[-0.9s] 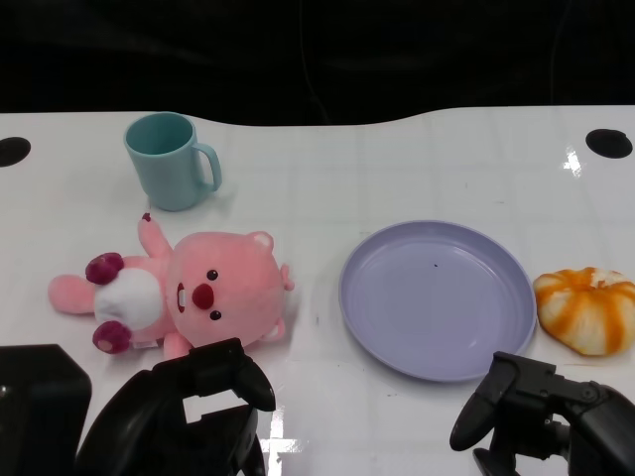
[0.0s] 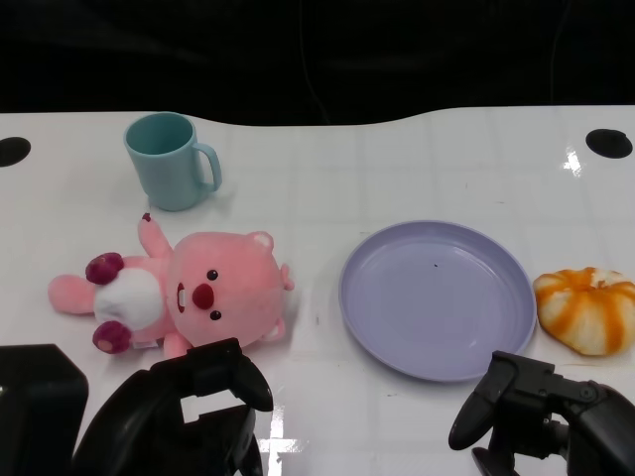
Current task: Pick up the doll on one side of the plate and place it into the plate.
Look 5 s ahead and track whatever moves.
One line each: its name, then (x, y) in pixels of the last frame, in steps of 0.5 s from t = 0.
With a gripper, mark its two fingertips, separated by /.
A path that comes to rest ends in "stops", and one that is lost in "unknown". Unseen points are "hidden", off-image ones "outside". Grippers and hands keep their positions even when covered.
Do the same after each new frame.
pink plush doll: (187, 293) (187, 293) (187, 293) (187, 293) (187, 293) (187, 293) (185, 289) (185, 288) (187, 289) (203, 295) (232, 265)
left gripper: (232, 471)/(270, 410) (222, 420)/(249, 351) (212, 370)/(228, 292) (180, 332)/(190, 235) (152, 315)/(157, 200) (159, 311)/(160, 208) (163, 317)/(168, 238) (164, 321)/(171, 252) (166, 320)/(175, 256) (183, 322)/(187, 250) (206, 292)/(213, 210)
right gripper: (474, 451)/(452, 447) (469, 448)/(447, 444) (463, 445)/(441, 441) (462, 443)/(441, 438) (467, 441)/(444, 437) (467, 441)/(444, 438) (469, 443)/(447, 440) (471, 446)/(449, 442) (471, 450)/(449, 446) stops

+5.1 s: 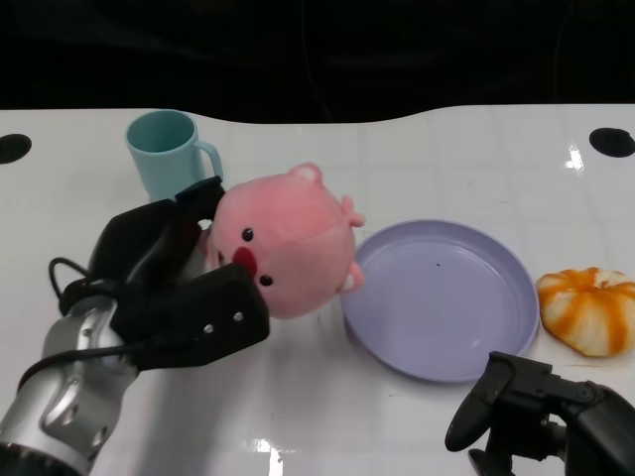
pink plush doll: (238, 257) (314, 259) (390, 261) (433, 263) (425, 266) (418, 270) stops
left gripper: (211, 284)/(218, 200) (283, 284)/(296, 203) (356, 284)/(373, 205) (401, 284)/(420, 200) (406, 286)/(420, 184) (412, 289)/(421, 168) (354, 290)/(389, 236) (254, 376)/(319, 314) (230, 445)/(283, 377) (233, 470)/(267, 405) (230, 471)/(264, 406)
right gripper: (471, 452)/(449, 448) (466, 454)/(444, 451) (461, 457)/(440, 453) (459, 458)/(438, 454) (463, 456)/(442, 452) (467, 455)/(446, 450) (470, 455)/(449, 450) (470, 455)/(448, 450) (468, 454)/(446, 450) (471, 453)/(449, 449) (475, 455)/(453, 451)

